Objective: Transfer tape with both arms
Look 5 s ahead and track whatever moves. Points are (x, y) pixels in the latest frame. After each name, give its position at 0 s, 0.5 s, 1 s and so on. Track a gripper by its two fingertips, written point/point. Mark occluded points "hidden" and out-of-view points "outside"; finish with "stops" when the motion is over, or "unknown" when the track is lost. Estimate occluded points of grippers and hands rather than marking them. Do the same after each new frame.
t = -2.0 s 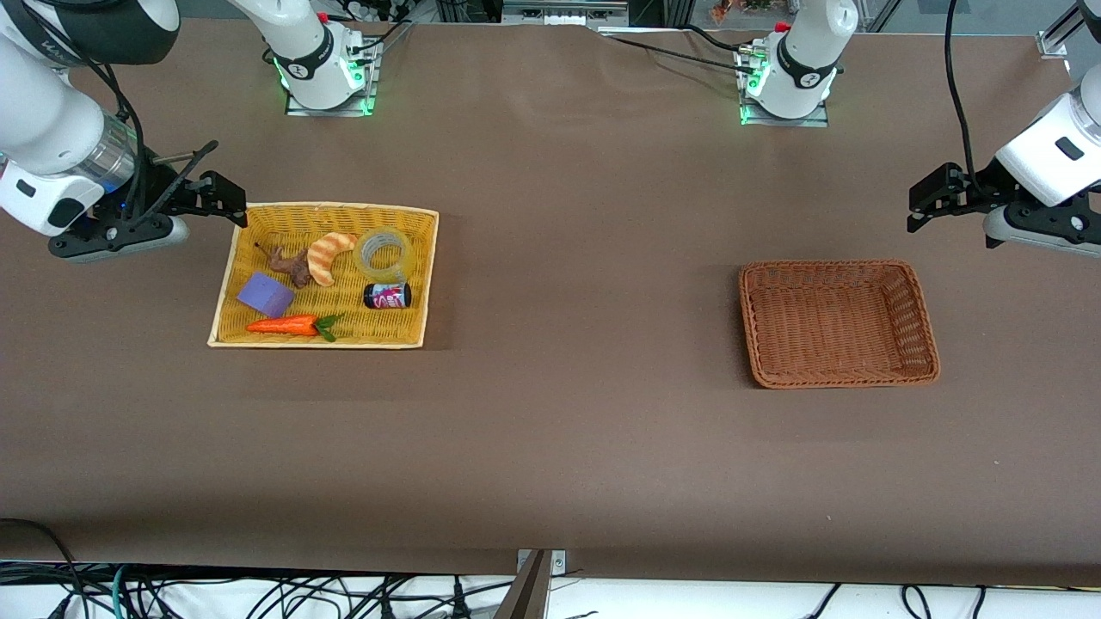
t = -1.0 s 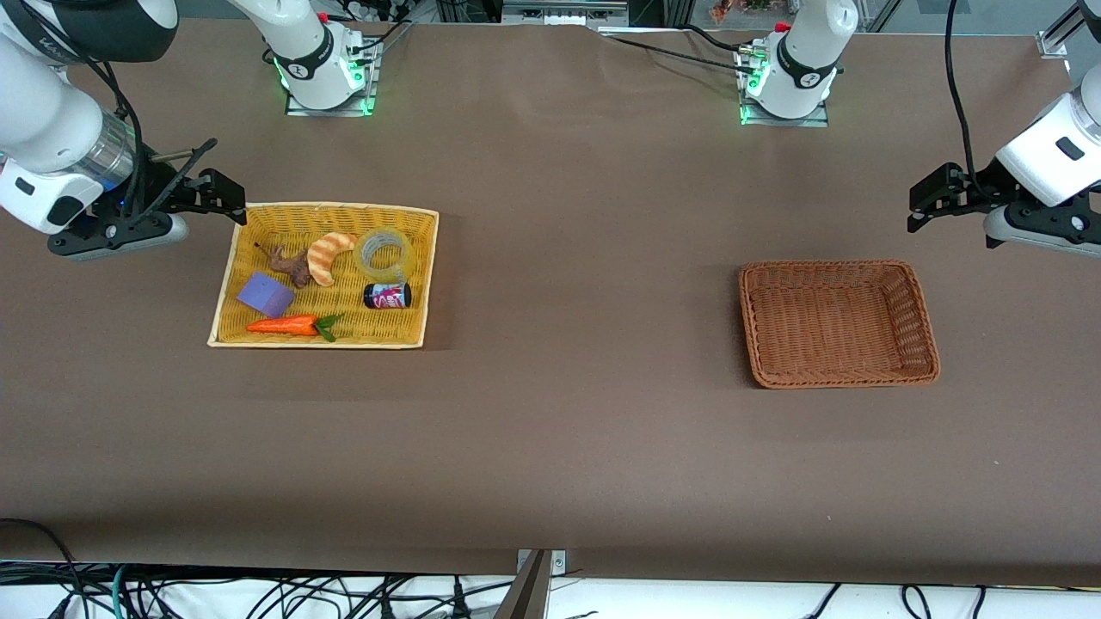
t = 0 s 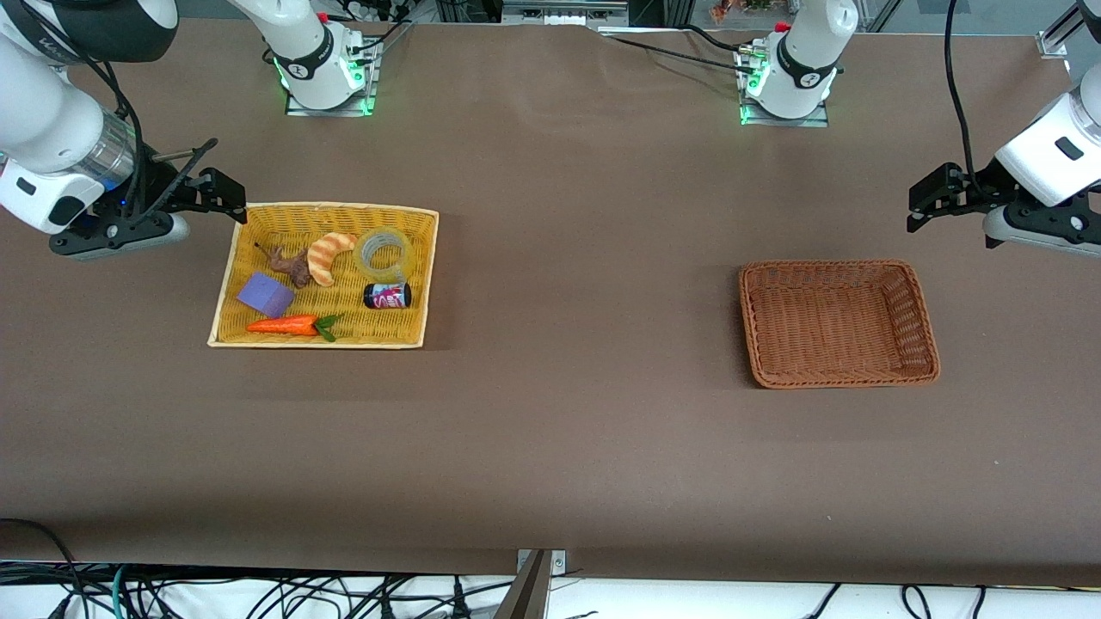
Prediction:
robot's right gripper: (179, 232)/(242, 219) (179, 232)/(242, 219) (181, 230)/(244, 217) (182, 227)/(244, 214) (182, 227)/(244, 214) (182, 227)/(244, 214) (197, 230)/(257, 217) (299, 265)/(349, 257) (330, 260)/(373, 255) (345, 258)/(373, 255) (358, 260)/(368, 259)

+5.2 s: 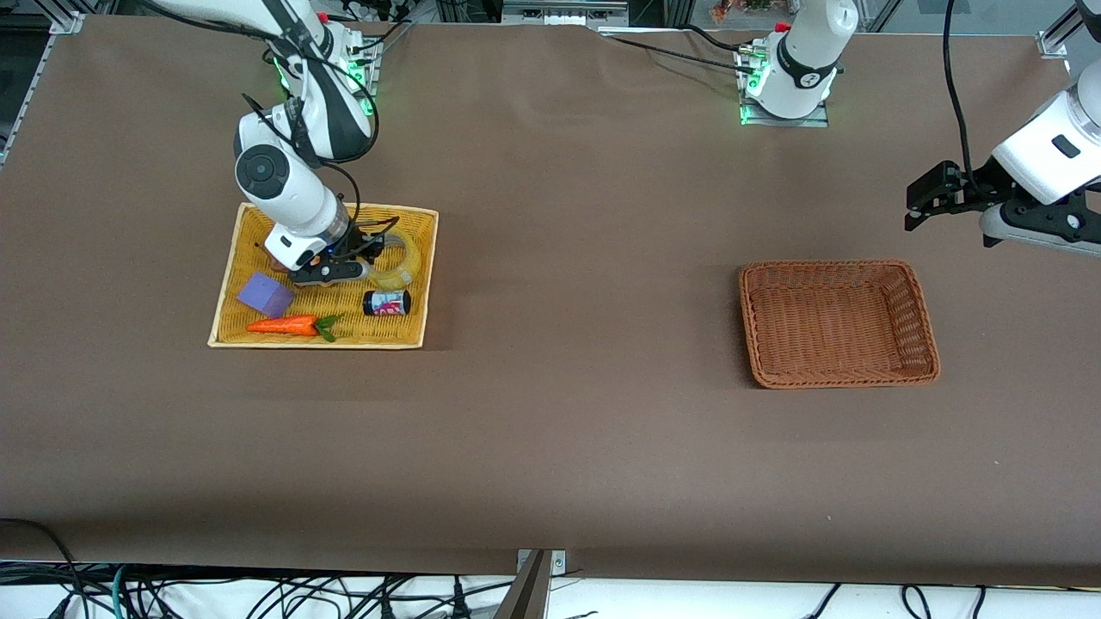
yellowish tape roll: (392, 260) (472, 251) (552, 243) (608, 241) (618, 252) stops
robot's left gripper: (910, 223)/(982, 239) (909, 223)/(981, 238) (910, 223)/(982, 238) (909, 223)/(981, 238) (882, 229)/(949, 245) (866, 223)/(932, 241) (796, 224)/(854, 244) (683, 247)/(729, 267) (637, 251)/(678, 269) (621, 252)/(657, 269) (636, 262)/(645, 266)
robot's right gripper: (361, 260)/(371, 259) (400, 244)/(412, 242) (528, 226)/(539, 226) (594, 235)/(603, 237) (597, 247)/(608, 249) (557, 257)/(599, 268) (439, 252)/(495, 252) (296, 245)/(358, 234) (188, 238)/(251, 219) (171, 243)/(235, 226) (165, 238)/(229, 222)

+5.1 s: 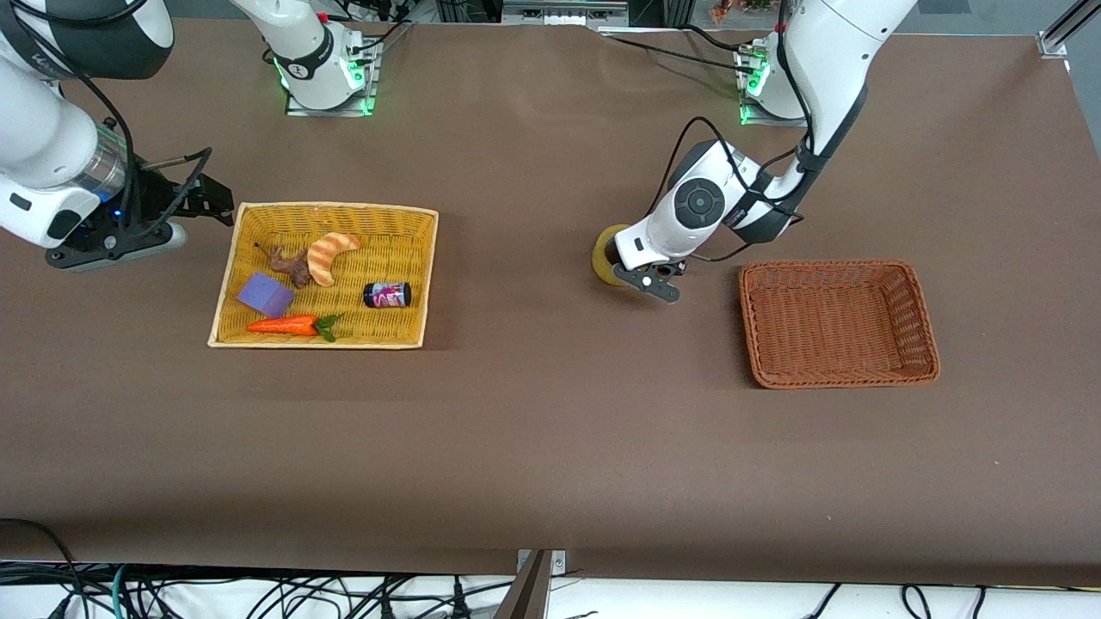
yellowish tape roll: (621, 254) (651, 267) (696, 284) (770, 304) (814, 317) (809, 319) stops
robot's left gripper: (636, 262)/(645, 266) (642, 271)/(652, 275) (724, 297)/(734, 303) (791, 313)/(801, 320) (829, 329)/(839, 335) (821, 327)/(854, 347) (839, 287)/(899, 311) (901, 258)/(973, 265) (895, 241)/(965, 248) (882, 239)/(949, 247) (881, 236)/(949, 244)

